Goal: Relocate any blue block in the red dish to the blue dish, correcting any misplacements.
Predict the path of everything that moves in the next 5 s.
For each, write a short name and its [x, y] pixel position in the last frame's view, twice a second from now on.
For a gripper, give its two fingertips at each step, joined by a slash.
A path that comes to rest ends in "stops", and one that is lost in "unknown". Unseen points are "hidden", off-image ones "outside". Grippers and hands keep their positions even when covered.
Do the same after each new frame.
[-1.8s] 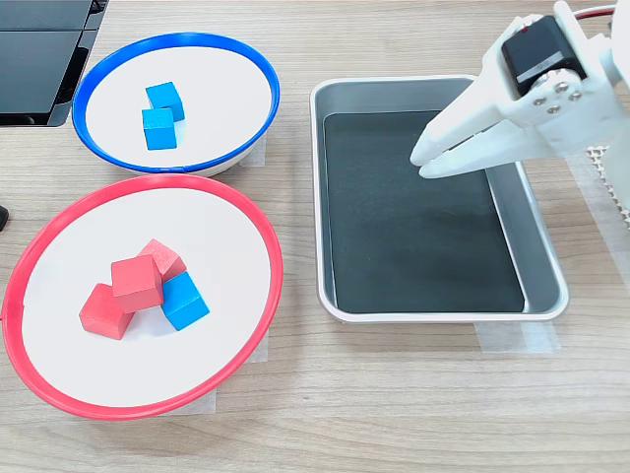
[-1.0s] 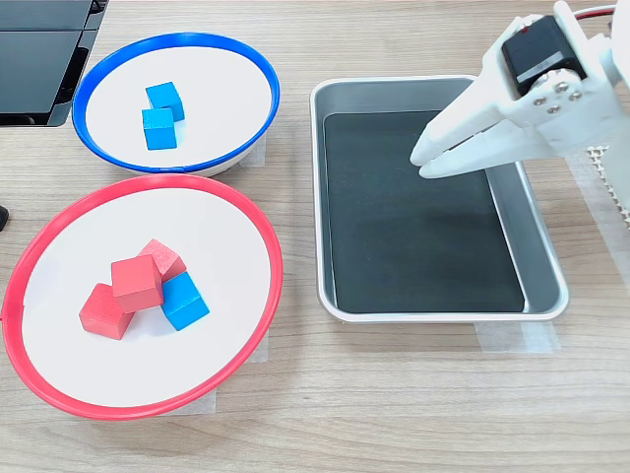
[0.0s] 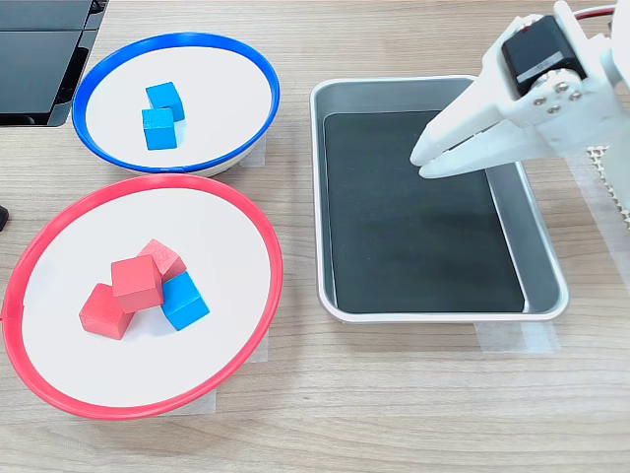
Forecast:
red block: [137, 283] [137, 283] [137, 283] [137, 283] [137, 283] [137, 283] [137, 283] [139, 282] [140, 282] [123, 290] [109, 299]
gripper: [399, 196]/[399, 196] [381, 189]/[381, 189] [340, 171]/[340, 171] [261, 174]/[258, 169] [249, 226]/[247, 221] [218, 264]/[218, 262] [223, 294]/[222, 283] [240, 281]/[241, 271] [211, 292]/[213, 282] [194, 318]/[198, 303] [192, 339]/[197, 317]

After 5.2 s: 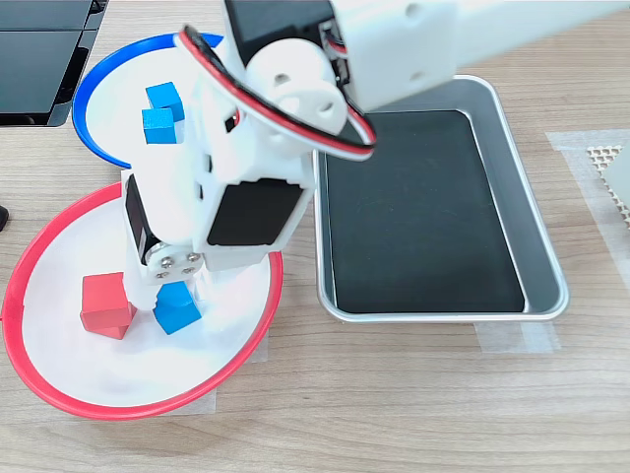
blue block: [176, 306] [183, 302] [190, 297] [194, 291] [159, 230] [145, 139] [189, 96] [223, 63] [216, 72] [202, 90] [196, 107]
gripper: [195, 338]/[200, 315] [201, 335]/[206, 310] [212, 333]/[213, 326] [214, 331]/[214, 329] [176, 311]/[176, 310] [150, 145]/[150, 144] [224, 101]/[224, 100] [221, 115]/[221, 114] [221, 115]/[221, 115] [206, 141]/[206, 140] [210, 149]/[216, 141]

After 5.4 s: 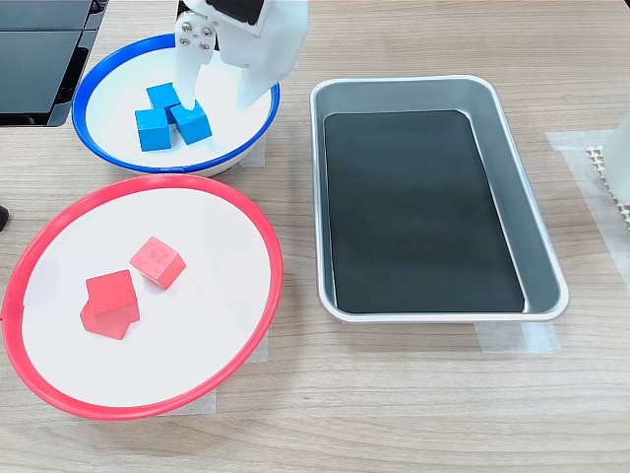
gripper: [218, 151]/[226, 141] [228, 144]/[228, 144] [326, 169]/[326, 169] [387, 205]/[387, 205] [398, 208]/[398, 208] stops

